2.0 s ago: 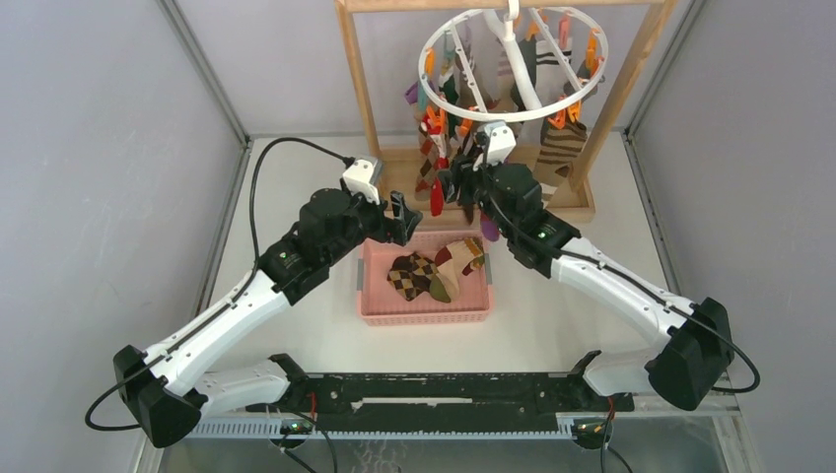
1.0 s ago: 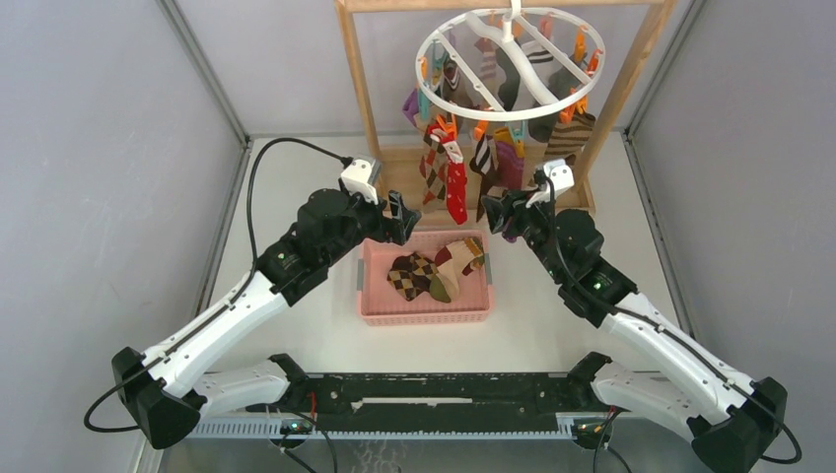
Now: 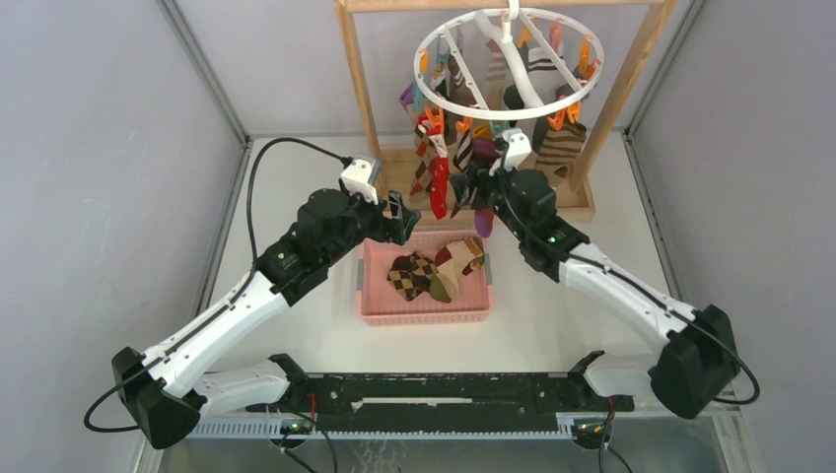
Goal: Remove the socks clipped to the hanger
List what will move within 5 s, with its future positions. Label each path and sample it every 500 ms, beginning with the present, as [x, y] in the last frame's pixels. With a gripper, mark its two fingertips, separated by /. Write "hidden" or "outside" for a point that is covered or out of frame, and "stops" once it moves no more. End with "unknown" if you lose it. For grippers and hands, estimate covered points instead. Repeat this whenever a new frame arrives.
brown sock with striped cuff: [462, 174] [449, 169] [453, 178] [454, 182] [453, 183] [451, 182] [451, 181] [448, 180] [439, 181] [436, 178] [430, 180]
beige orange argyle sock: [423, 157] [415, 139] [424, 141] [414, 159] [428, 149] [421, 143] [418, 145] [424, 143] [418, 142] [424, 147] [424, 149]
red Christmas sock: [439, 172] [423, 160] [431, 148] [429, 165] [435, 157] [425, 154] [429, 157] [429, 155] [427, 150] [433, 158] [435, 165]
tan and brown striped sock: [558, 158] [544, 161] [527, 176] [558, 160] [539, 172] [539, 168] [546, 167] [542, 172] [534, 168] [557, 163] [553, 162]
robot's left gripper: [388, 202]/[418, 212] [386, 202]/[417, 212] [393, 203]/[425, 215] [412, 204]/[440, 220] [424, 207]/[452, 222] [435, 212]/[462, 226] [449, 215]/[455, 217] [446, 219]/[446, 219] [433, 221]/[433, 221] [419, 222]/[419, 222] [406, 207]/[406, 207]
robot's right gripper: [451, 176]/[470, 172] [458, 153]/[458, 153] [460, 157]/[460, 157] [454, 169]/[454, 169] [451, 174]/[451, 174] [450, 174]/[450, 174] [450, 174]/[450, 174] [451, 177]/[451, 177] [453, 183]/[462, 181] [445, 196]/[458, 189] [449, 162]/[466, 153]

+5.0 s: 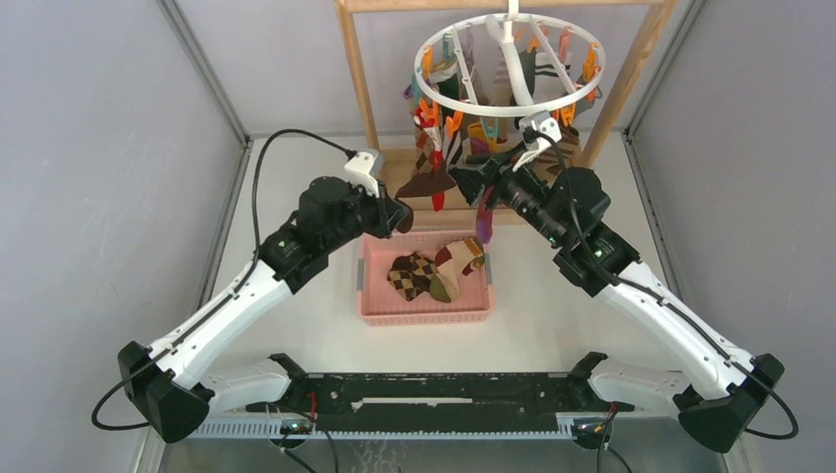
red Christmas sock: [435, 165] [435, 166] [432, 163] [430, 160] [431, 158] [430, 158] [452, 169] [431, 159] stops
robot's left gripper: [407, 209]/[407, 209] [403, 205]/[403, 205] [402, 205]/[402, 205] [402, 207]/[402, 207] [403, 209]/[403, 209] [393, 208]/[393, 208] [390, 212]/[390, 212] [394, 217]/[394, 217] [397, 219]/[397, 219] [405, 227]/[405, 227] [417, 238]/[417, 238]
robot's right gripper: [449, 167]/[466, 158] [442, 132]/[465, 123] [442, 125]/[466, 117] [434, 127]/[458, 119] [444, 121]/[458, 118] [442, 121]/[464, 116] [456, 120]/[476, 116] [451, 119]/[470, 117] [451, 119]/[469, 118] stops

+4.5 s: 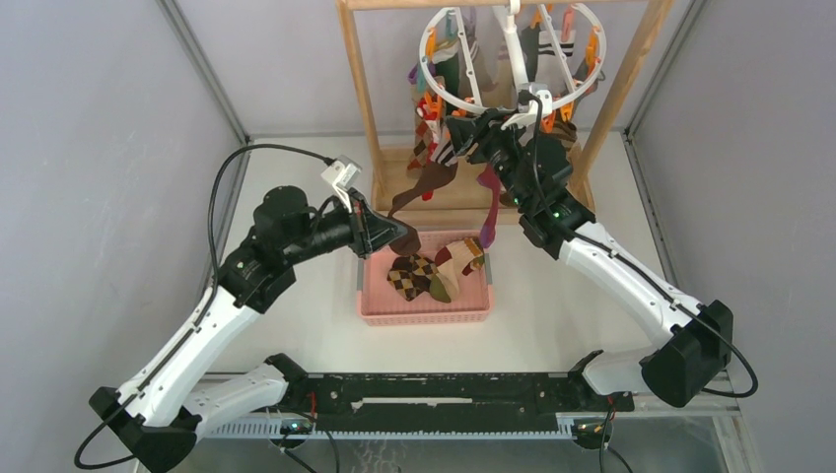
brown sock with striped cuff: [425, 187] [426, 191] [428, 194] [426, 213] [422, 243] [407, 265] [407, 263] [402, 278] [398, 289] stops
beige orange argyle sock: [422, 141] [422, 142] [423, 142] [424, 149] [424, 160] [441, 182] [438, 166] [425, 160] [423, 153] [418, 142] [420, 135]
purple sock with yellow cuff: [490, 186] [488, 185] [486, 184] [496, 185] [515, 186] [526, 181] [523, 179] [498, 175] [483, 171] [466, 166] [456, 165]
red Christmas sock: [430, 157] [432, 155] [435, 154] [441, 160] [449, 173] [469, 181] [464, 173] [446, 171] [436, 164] [430, 155] [425, 147]
maroon sock with purple cuff: [417, 89] [417, 89] [418, 89] [418, 96] [417, 109] [422, 153] [422, 133] [415, 109] [418, 105] hidden hidden
tan and brown striped sock: [542, 163] [543, 163] [543, 163] [551, 156] [564, 143] [578, 133] [568, 139] [558, 157] [551, 164] [541, 172] [531, 176]
robot's left gripper: [406, 228]/[406, 228] [418, 238]/[418, 238] [418, 237]/[418, 237] [415, 237]/[415, 237] [416, 238]/[416, 238] [417, 238]/[417, 238] [409, 246]/[409, 246] [392, 261]/[400, 262] [381, 263]/[412, 264] [375, 255]/[407, 256] [373, 259]/[405, 260]
robot's right gripper: [451, 116]/[467, 116] [454, 115]/[462, 115] [453, 115]/[460, 115] [450, 119]/[466, 118] [456, 125]/[483, 124] [463, 150]/[490, 149] [475, 203]/[502, 199] [477, 229]/[498, 226] [454, 244]/[478, 239] [438, 256]/[462, 249] [431, 283]/[453, 276]

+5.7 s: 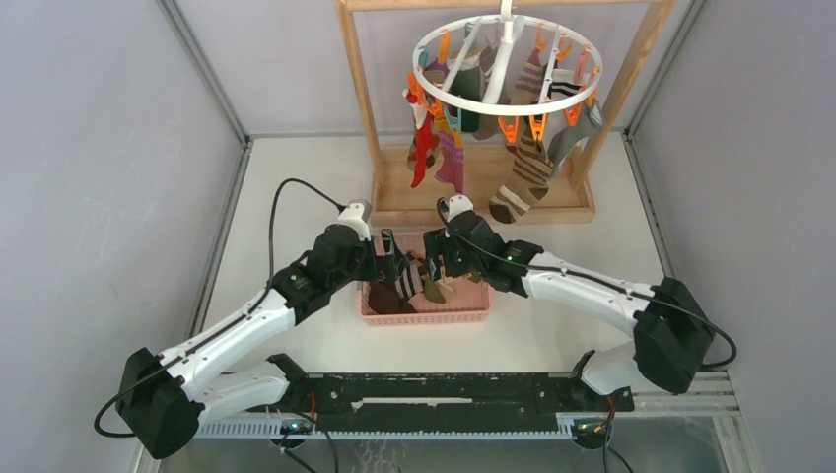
beige orange argyle sock: [421, 135] [417, 138] [418, 142] [419, 144] [420, 145] [429, 158] [449, 180] [468, 188] [474, 189] [460, 186] [457, 183]
purple sock with yellow cuff: [451, 165] [458, 169] [463, 176] [468, 180] [486, 178] [528, 171] [567, 162] [575, 157] [565, 158] [550, 165] [552, 164]
red Christmas sock: [421, 144] [424, 149] [430, 155] [431, 157] [430, 159] [444, 167] [484, 180] [509, 181] [513, 178] [497, 178] [491, 177]
maroon sock with purple cuff: [432, 84] [430, 86] hidden hidden hidden [422, 110] [427, 153] [439, 169] [443, 170] [433, 164] [433, 158]
tan and brown striped sock: [522, 180] [534, 175] [543, 169] [548, 166] [548, 168] [560, 161] [571, 122] hidden hidden hidden [568, 129]
robot's left gripper: [374, 258]/[406, 259] [374, 257]/[405, 258] [373, 256]/[405, 258] [373, 256]/[405, 257] [374, 257]/[406, 258] [377, 252]/[409, 253] [379, 248]/[411, 250] [380, 247]/[412, 249] [380, 250]/[412, 252] [401, 230]/[433, 234] [403, 229]/[436, 234]
robot's right gripper: [426, 266]/[452, 256] [431, 248]/[458, 238] [464, 190]/[492, 183] [463, 180]/[469, 178] [493, 165]/[494, 165] [535, 153]/[537, 153] [585, 137]/[587, 138] [587, 134]/[590, 137] [582, 141]/[597, 152] [553, 182]/[570, 186] [465, 219]/[484, 214]

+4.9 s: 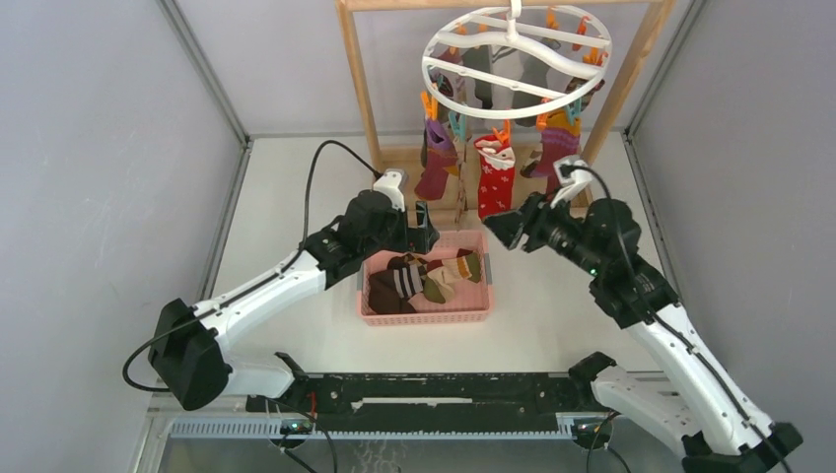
beige orange argyle sock: [461, 184] [450, 180] [445, 177] [443, 174] [443, 177] [443, 186] [464, 195] [472, 203] stops
purple sock with yellow cuff: [556, 162] [542, 168] [535, 174] [530, 174] [523, 173] [527, 167] [546, 165] [555, 161] [566, 157] [561, 158] [559, 159]
red Christmas sock: [495, 178] [482, 176] [476, 173] [474, 171] [475, 176] [489, 189] [476, 166] [501, 172] [525, 178] [511, 174] [514, 178]
maroon sock with purple cuff: [436, 161] [428, 154] [426, 151] [425, 147] [421, 142] [421, 145] [427, 151] [439, 167] [440, 173] [438, 171] [433, 166]
tan and brown striped sock: [562, 128] [577, 131] [574, 131] [574, 141] [566, 143] [571, 148] [575, 124] hidden hidden hidden hidden
robot's left gripper: [404, 230]/[437, 234] [385, 230]/[420, 233] [357, 239]/[393, 239] [348, 240]/[384, 240] [351, 242]/[387, 243] [370, 239]/[403, 243] [393, 238]/[422, 247] [410, 166]/[442, 173] [427, 148]/[459, 153] [448, 141]/[479, 151] [458, 131]/[489, 144]
robot's right gripper: [486, 217]/[503, 212] [439, 214]/[462, 210] [421, 200]/[445, 197] [437, 189]/[451, 190] [446, 194]/[446, 194] [432, 211]/[432, 211] [456, 233]/[456, 233] [465, 239]/[465, 239] [464, 239]/[464, 239] [456, 245]/[456, 245] [455, 244]/[455, 244]

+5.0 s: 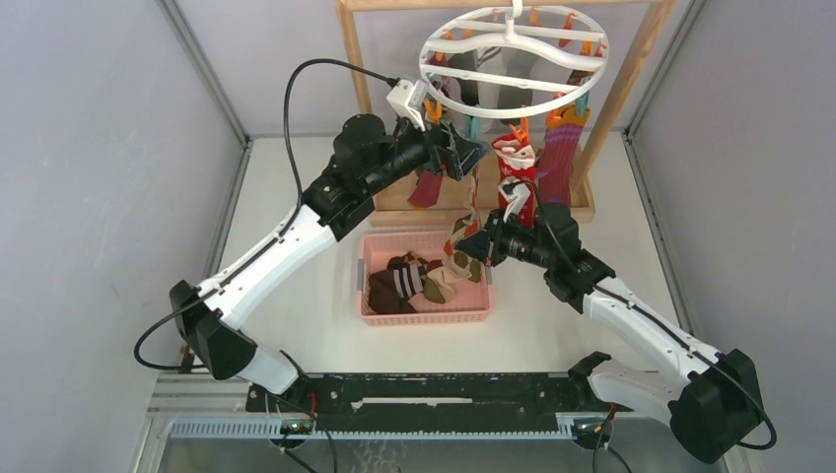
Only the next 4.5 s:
beige orange argyle sock: [469, 205] [469, 206] [469, 208] [469, 209] [469, 211] [468, 219] [466, 231] [464, 243] [458, 256] [452, 268]
red Christmas sock: [516, 179] [500, 171] [520, 179] [517, 178] [512, 176] stops
robot's left gripper: [457, 132]/[489, 146] [470, 126]/[491, 135] [471, 124]/[488, 132] [472, 118]/[488, 125] [474, 121]/[491, 128] [477, 121]/[488, 125] stops
robot's right gripper: [455, 245]/[455, 245] [455, 244]/[455, 244] [455, 246]/[455, 246] [455, 247]/[455, 247] [454, 246]/[454, 246] [454, 246]/[454, 246] [455, 246]/[455, 246] [446, 257]/[446, 257] [446, 272]/[446, 272] [441, 279]/[442, 278]

